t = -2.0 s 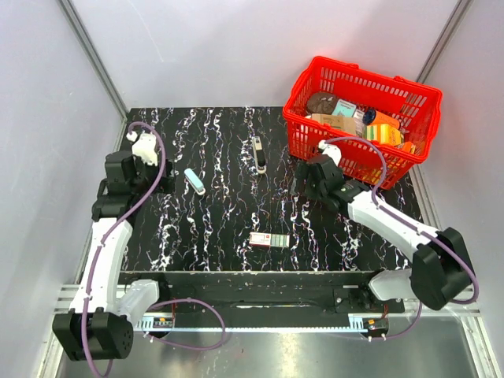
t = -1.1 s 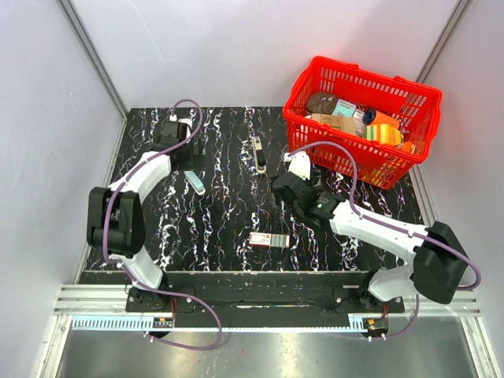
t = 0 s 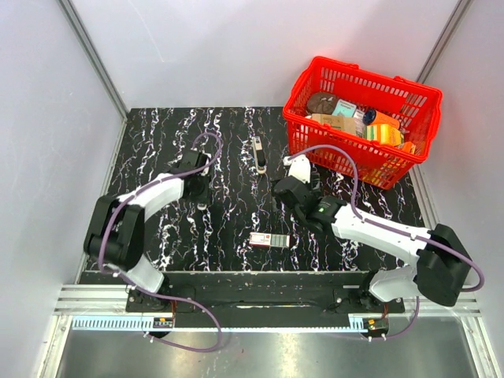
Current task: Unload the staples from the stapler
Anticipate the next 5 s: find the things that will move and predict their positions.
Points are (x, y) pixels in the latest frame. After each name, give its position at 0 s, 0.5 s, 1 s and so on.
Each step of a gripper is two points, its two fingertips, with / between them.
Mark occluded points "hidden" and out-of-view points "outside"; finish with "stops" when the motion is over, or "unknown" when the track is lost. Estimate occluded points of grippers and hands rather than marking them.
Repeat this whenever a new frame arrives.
light blue stapler: (202, 195) (207, 204) (209, 209) (209, 209) (209, 209) (209, 209) (209, 205) (205, 198) (198, 194) (196, 190) (196, 189)
left gripper: (194, 198)/(209, 196) (200, 208)/(213, 200) (216, 206)/(218, 184) (165, 181)/(162, 158) (161, 190)/(158, 167) (161, 194)/(159, 171) (167, 202)/(165, 179) (178, 213)/(178, 191) (190, 217)/(187, 195) (190, 214)/(187, 194) (190, 212)/(188, 195)
right gripper: (274, 206)/(289, 211) (268, 209)/(282, 214) (255, 204)/(269, 209) (192, 210)/(214, 210) (192, 216)/(214, 214) (197, 214)/(215, 212) (202, 209)/(215, 207) (201, 203)/(212, 201) (199, 202)/(204, 189) (195, 198)/(203, 185) (194, 197)/(202, 185)

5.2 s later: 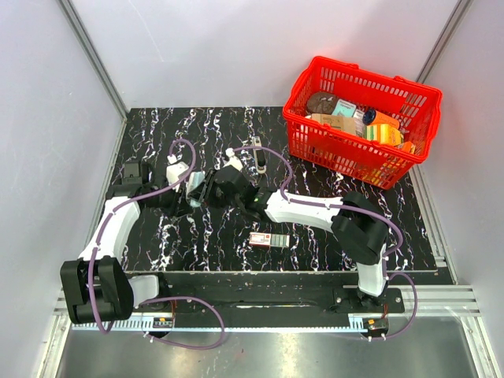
light blue stapler: (195, 189) (194, 194) (201, 202) (206, 208) (208, 221) (209, 234) (209, 209) (200, 191) (193, 185) stops
left gripper: (191, 212)/(188, 195) (188, 212)/(187, 199) (188, 208)/(191, 199) (191, 205)/(195, 197) (188, 202)/(192, 195) (180, 198)/(183, 192) (169, 184)/(170, 173) (162, 185)/(169, 173) stops
right gripper: (194, 198)/(202, 185) (198, 205)/(204, 191) (202, 214)/(208, 199) (206, 220)/(211, 206) (207, 229)/(214, 218) (206, 236)/(216, 231) (204, 212)/(217, 208) (193, 194)/(206, 190) (185, 197)/(200, 191) (214, 164)/(230, 162) (236, 153)/(254, 152)

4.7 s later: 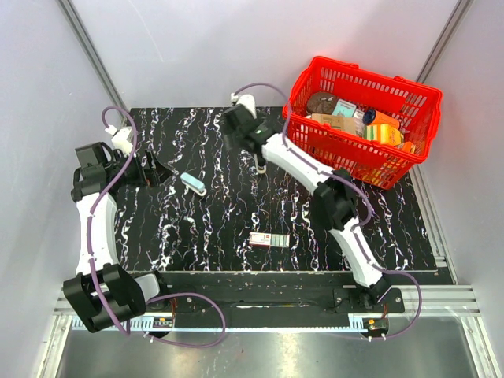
black and beige stapler: (259, 155) (259, 155) (259, 155) (258, 158) (243, 183) (234, 185) (227, 179) (223, 181) (224, 185) (226, 202) (227, 207)
left gripper: (159, 184)/(172, 173) (159, 184)/(172, 173) (160, 186)/(173, 174) (165, 189)/(178, 178) (186, 203)/(200, 194) (204, 211)/(219, 203) (212, 213)/(227, 205) (209, 212)/(224, 204) (208, 211)/(219, 201) (215, 200)/(223, 192) (216, 198)/(224, 192)
right gripper: (228, 146)/(244, 147) (240, 156)/(258, 154) (249, 158)/(263, 155) (251, 161)/(264, 158) (238, 187)/(251, 186) (230, 193)/(239, 185) (225, 190)/(231, 176) (221, 195)/(228, 181) (223, 205)/(229, 191) (226, 224)/(230, 209) (229, 228)/(231, 213)

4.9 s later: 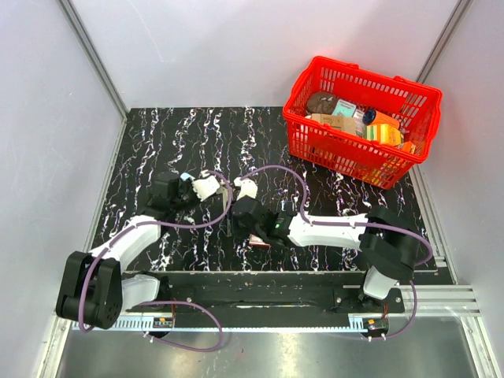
black and beige stapler: (228, 210) (226, 197) (230, 181) (246, 161) (252, 157) (255, 157) stops
left gripper: (217, 198)/(224, 193) (215, 199)/(224, 190) (211, 201)/(221, 190) (192, 199)/(208, 190) (178, 195)/(194, 186) (174, 201)/(189, 193) (166, 211)/(179, 203) (161, 224)/(173, 216) (177, 226)/(189, 217) (196, 219)/(208, 209) (191, 195)/(201, 188)
right gripper: (229, 231)/(232, 216) (228, 220)/(231, 205) (231, 204)/(235, 190) (242, 175)/(251, 167) (246, 161)/(259, 159) (246, 163)/(265, 161) (257, 169)/(275, 169) (267, 182)/(281, 184) (264, 190)/(279, 192) (269, 199)/(282, 199) (258, 207)/(270, 204)

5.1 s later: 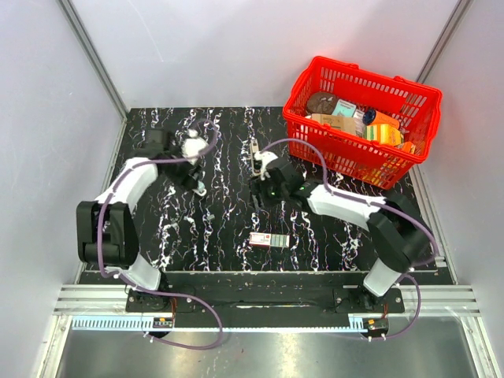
left gripper: (188, 190)/(198, 183) (168, 193)/(180, 188) (157, 195)/(171, 190) (157, 195)/(171, 190) (157, 195)/(171, 190) (157, 195)/(171, 190) (157, 196)/(171, 190) (157, 196)/(171, 191) (157, 198)/(170, 192) (157, 201)/(170, 194) (157, 202)/(170, 194)
right gripper: (255, 208)/(267, 205) (230, 217)/(242, 218) (213, 223)/(227, 227) (208, 222)/(223, 227) (206, 219)/(219, 224) (209, 218)/(218, 222) (219, 218)/(225, 221) (238, 217)/(243, 219) (253, 217)/(259, 219) (270, 229)/(275, 231) (273, 237)/(279, 238)

